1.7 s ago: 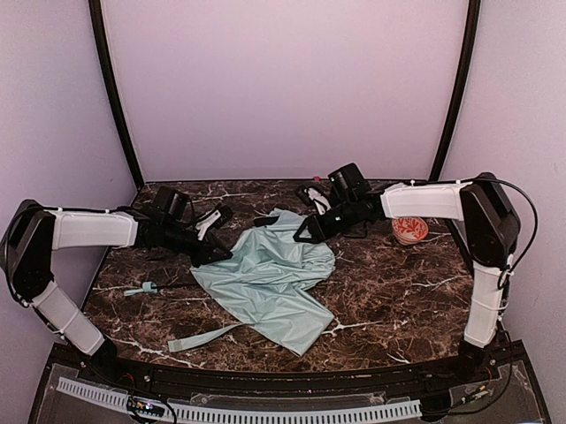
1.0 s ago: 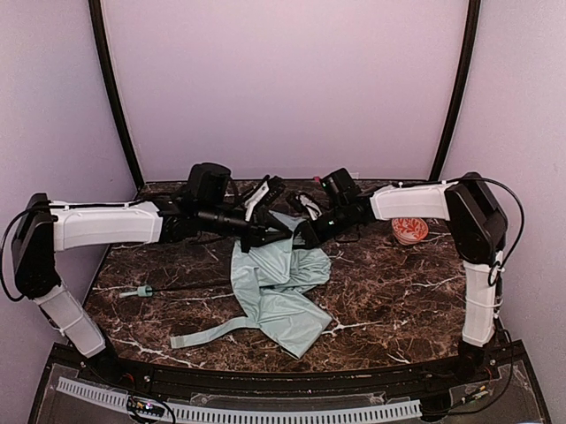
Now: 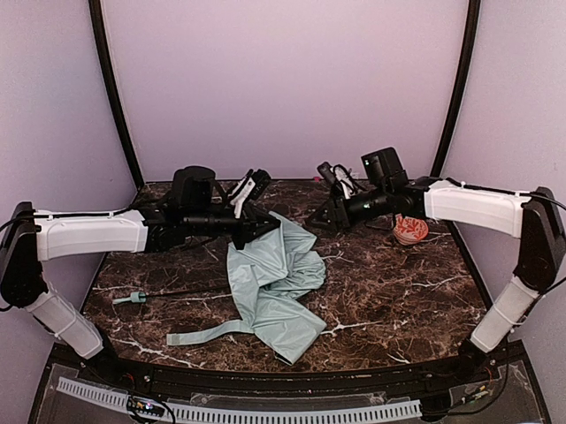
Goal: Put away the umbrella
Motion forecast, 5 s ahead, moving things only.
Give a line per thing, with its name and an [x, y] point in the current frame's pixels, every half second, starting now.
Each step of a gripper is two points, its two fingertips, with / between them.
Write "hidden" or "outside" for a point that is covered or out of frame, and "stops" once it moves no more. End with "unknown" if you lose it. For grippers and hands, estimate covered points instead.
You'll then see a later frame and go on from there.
mint green folding umbrella: [269, 284] [269, 284] [274, 282] [284, 273] [287, 270] [287, 270] [287, 269] [288, 268] [273, 275] [266, 280] [265, 282]
robot's left gripper: [279, 223]/[279, 223] [278, 222]/[278, 222] [266, 210]/[281, 226] [258, 212]/[273, 236] [276, 261]/[282, 289] [254, 264]/[266, 296] [253, 269]/[269, 289] [265, 262]/[266, 262] [273, 202]/[274, 203] [266, 198]/[266, 198] [265, 202]/[265, 202]
robot's right gripper: [306, 223]/[316, 219] [280, 255]/[289, 251] [283, 252]/[283, 251] [307, 227]/[307, 227] [311, 237]/[311, 237] [312, 236]/[312, 236] [313, 236]/[313, 236] [314, 235]/[314, 235] [302, 257]/[302, 257] [309, 269]/[311, 267] [308, 235]/[319, 223]

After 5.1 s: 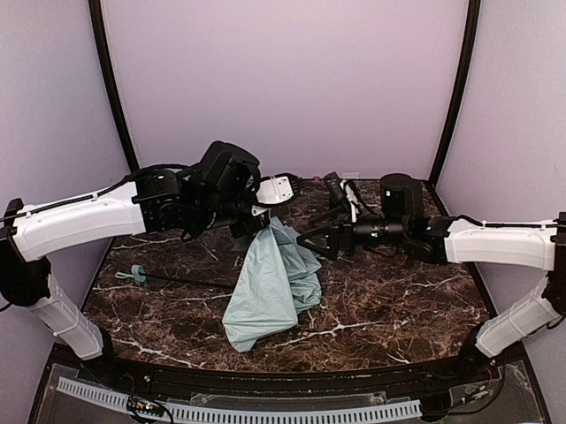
mint green folding umbrella: [265, 282] [265, 282] [266, 277] [270, 269] [279, 267] stops
robot's left gripper: [265, 202]/[265, 203] [262, 201]/[262, 202] [263, 195]/[263, 195] [274, 182]/[274, 182] [257, 169]/[270, 184] [221, 164]/[241, 177] [257, 199]/[266, 233] [273, 249]/[276, 259] [295, 226]/[296, 226] [285, 258]/[286, 258] [285, 259]/[286, 259]
robot's right gripper: [299, 239]/[310, 224] [271, 238]/[282, 225] [265, 250]/[279, 236] [279, 236]/[279, 236] [290, 245]/[290, 245] [291, 247]/[291, 247] [293, 242]/[293, 243] [294, 246]/[294, 246] [292, 255]/[292, 255] [313, 239]/[315, 241] [311, 234]/[319, 234]

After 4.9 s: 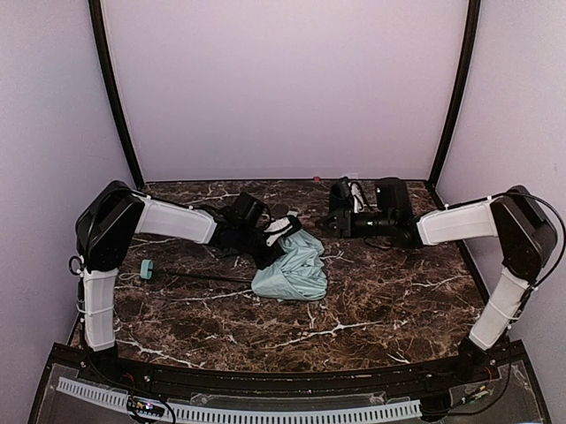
mint green folding umbrella: [283, 266] [283, 265] [283, 264] [285, 265] [286, 265] [287, 266] [285, 249] [285, 243] [285, 244] [285, 249] [282, 252]
robot's left gripper: [286, 259]/[286, 259] [280, 255]/[280, 255] [285, 235]/[285, 235] [287, 246]/[287, 247] [290, 246]/[290, 247] [289, 245]/[290, 247] [262, 185]/[280, 205] [248, 213]/[262, 234] [280, 255]/[280, 256] [280, 264]/[281, 265] [273, 273]/[274, 274]
robot's right gripper: [315, 225]/[323, 226] [301, 256]/[301, 256] [300, 258]/[301, 258] [301, 259]/[303, 259] [314, 245]/[322, 243] [294, 274]/[294, 274] [294, 260]/[294, 260] [294, 250]/[294, 250] [302, 249]/[306, 247] [293, 223]/[298, 221] [283, 249]/[284, 248]

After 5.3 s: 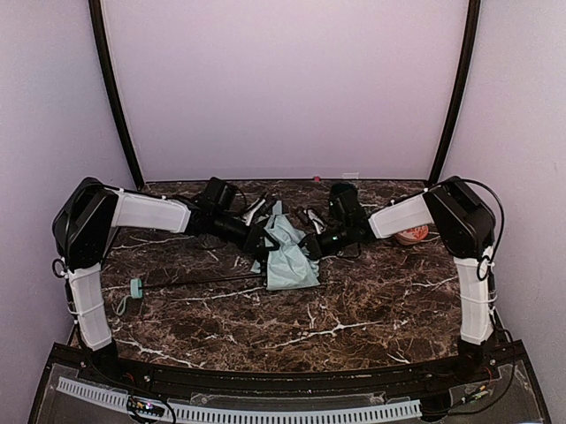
mint green folding umbrella: [279, 254] [280, 253] [279, 254] [278, 256] [278, 257] [273, 250] [267, 242] [269, 240] [269, 240] [260, 249] [282, 214]
robot's left gripper: [278, 247]/[278, 248] [269, 230]/[275, 237] [250, 226]/[264, 241] [229, 233]/[242, 244] [225, 252]/[233, 258] [258, 269]/[265, 274] [282, 257]/[291, 262] [265, 223]/[275, 235] [209, 197]/[228, 202] [204, 211]/[224, 219] [213, 208]/[226, 222]
robot's right gripper: [291, 257]/[293, 257] [294, 254]/[299, 253] [312, 219]/[321, 215] [320, 243]/[332, 241] [311, 282]/[322, 281] [285, 225]/[294, 227] [282, 200]/[293, 200] [322, 187]/[340, 184] [283, 289]/[301, 279] [296, 285]/[298, 284] [348, 244]/[349, 242]

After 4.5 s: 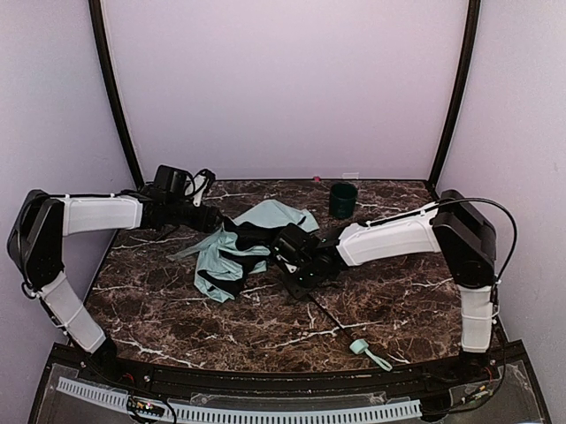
mint green folding umbrella: [258, 250] [284, 211] [303, 181] [298, 175] [296, 171] [301, 158] [314, 127] [315, 153] [306, 209] [290, 277] [282, 298]
robot's left gripper: [204, 211]/[224, 219] [213, 208]/[226, 222] [236, 202]/[239, 228] [242, 203]/[249, 232] [248, 221]/[249, 247] [255, 244]/[255, 245] [289, 267]/[288, 267] [267, 256]/[267, 256] [259, 231]/[259, 231] [277, 235]/[277, 235] [284, 248]/[284, 249]
robot's right gripper: [297, 285]/[298, 284] [348, 244]/[349, 242] [368, 209]/[369, 207] [366, 195]/[367, 193] [366, 192]/[367, 189] [366, 186]/[368, 184] [368, 153]/[370, 151] [370, 173]/[371, 170] [376, 233]/[376, 230] [363, 287]/[363, 284] [349, 317]/[349, 315]

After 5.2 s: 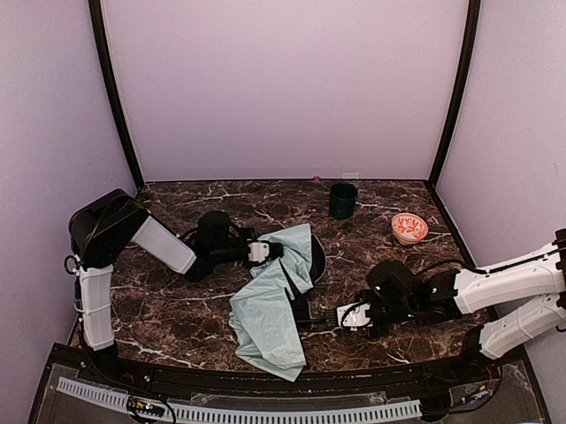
mint green folding umbrella: [279, 302] [272, 302] [270, 309] [268, 314] [272, 312] [276, 308] [280, 304] [281, 302] [283, 300] stops
robot's left gripper: [280, 241]/[281, 245] [246, 191]/[258, 215] [231, 188]/[244, 211] [260, 273]/[257, 314] [259, 318]/[251, 355] [262, 329]/[255, 364] [271, 332]/[266, 358] [271, 311]/[271, 312] [262, 289]/[262, 290] [267, 304]/[267, 304] [270, 303]/[270, 304]
robot's right gripper: [345, 321]/[345, 318] [341, 322]/[341, 320] [340, 325]/[339, 323] [345, 329]/[343, 300] [284, 287]/[294, 248] [276, 292]/[289, 277] [277, 290]/[290, 280] [279, 299]/[287, 288] [283, 307]/[289, 298] [306, 284]/[316, 274] [297, 295]/[305, 280]

